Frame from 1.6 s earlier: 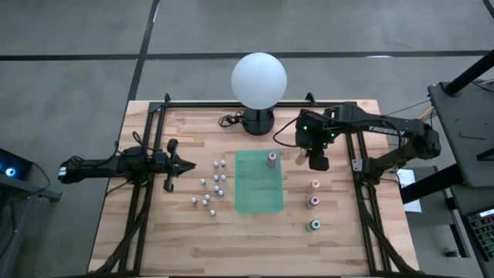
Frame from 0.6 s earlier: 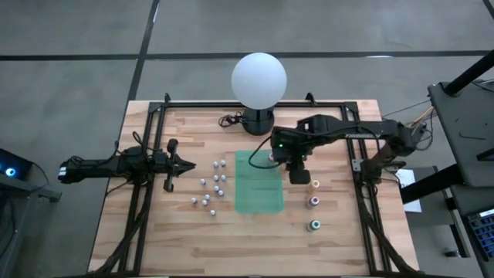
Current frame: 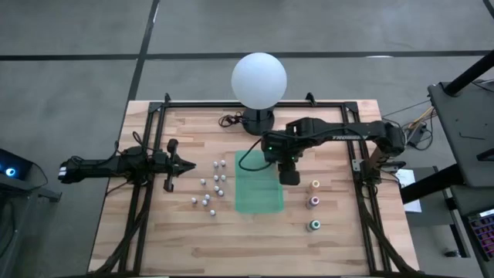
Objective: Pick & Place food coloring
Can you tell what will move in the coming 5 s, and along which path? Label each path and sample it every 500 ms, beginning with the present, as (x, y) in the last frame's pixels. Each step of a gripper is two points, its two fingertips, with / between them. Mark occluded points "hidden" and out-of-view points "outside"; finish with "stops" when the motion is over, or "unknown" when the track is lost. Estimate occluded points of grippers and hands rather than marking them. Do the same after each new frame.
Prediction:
robot's right gripper: (281, 169)/(280, 164) (277, 168)/(279, 163) (271, 170)/(273, 166) (271, 170)/(273, 166) (272, 169)/(274, 165) (271, 169)/(274, 165) (272, 170)/(275, 166) (272, 171)/(275, 165) (272, 170)/(276, 163) (278, 175)/(280, 168) (293, 181)/(293, 173)

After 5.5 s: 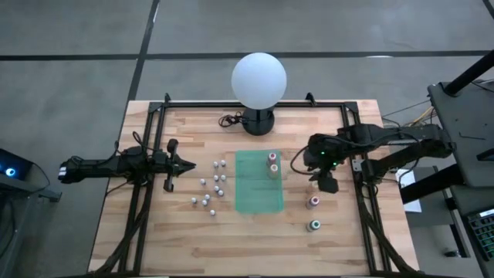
robot's right gripper: (310, 180)/(309, 172) (320, 181)/(316, 173) (322, 184)/(317, 176) (322, 184)/(317, 177) (322, 182)/(317, 175) (321, 187)/(316, 180) (319, 189)/(314, 182) stops

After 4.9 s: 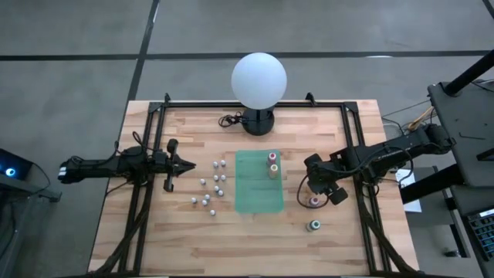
robot's right gripper: (317, 190)/(312, 182) (316, 188)/(313, 183) (311, 184)/(308, 179) (298, 182)/(296, 177) (291, 183)/(289, 177) (287, 180)/(285, 175) (284, 182)/(281, 177) (280, 179)/(277, 175) (275, 182)/(272, 178) (275, 183)/(271, 180) (275, 184)/(270, 182)

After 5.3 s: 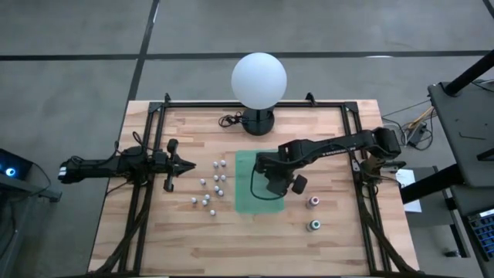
robot's right gripper: (276, 185)/(271, 182) (275, 182)/(271, 179) (279, 183)/(274, 180) (280, 183)/(274, 179) (280, 182)/(273, 178) (282, 180)/(275, 173) (283, 178)/(279, 173) (292, 178)/(292, 178) (307, 188)/(307, 188) (320, 197)/(320, 197) (328, 203)/(328, 203)

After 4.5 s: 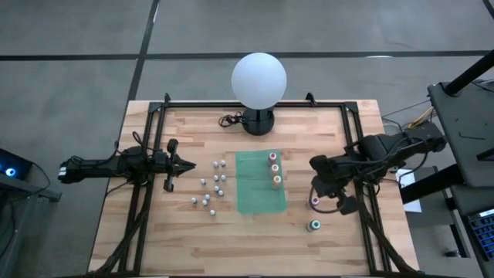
robot's right gripper: (320, 197)/(320, 197) (328, 203)/(328, 203) (327, 200)/(327, 200) (321, 201)/(321, 201) (318, 198)/(318, 198) (318, 199)/(318, 198) (321, 201)/(316, 193) (322, 203)/(315, 191) (320, 206)/(312, 192) stops

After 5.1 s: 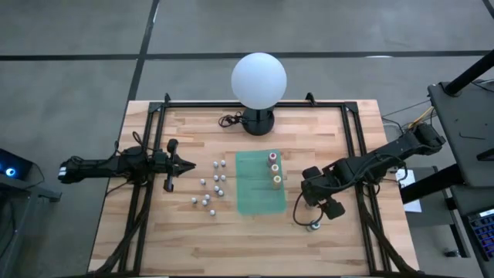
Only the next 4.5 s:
purple food coloring bottle: (313, 203) (313, 203) (313, 203) (311, 202) (304, 202) (293, 198) (281, 194) (277, 191) (275, 190) hidden
robot's right gripper: (317, 207)/(310, 194) (317, 205)/(311, 196) (316, 203)/(313, 198) (315, 203)/(312, 198) (311, 202)/(307, 197) (300, 199)/(297, 193) (287, 193)/(283, 187) (283, 190)/(278, 187) stops

